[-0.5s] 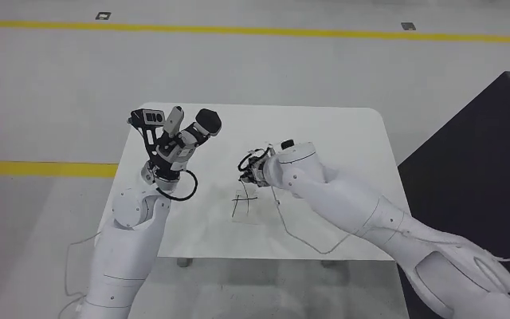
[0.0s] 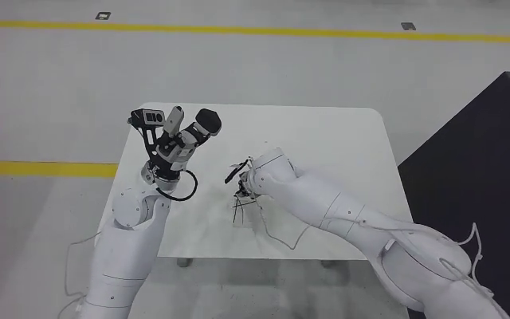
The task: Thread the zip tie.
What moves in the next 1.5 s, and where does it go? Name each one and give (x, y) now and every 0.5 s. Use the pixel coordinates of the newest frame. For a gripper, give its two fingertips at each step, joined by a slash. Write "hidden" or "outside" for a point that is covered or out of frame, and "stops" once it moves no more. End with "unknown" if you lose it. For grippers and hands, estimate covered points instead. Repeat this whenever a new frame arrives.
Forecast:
robot's right gripper: (242, 188)/(242, 189) (233, 182)/(240, 193) (255, 156)/(260, 170) (290, 144)/(292, 175)

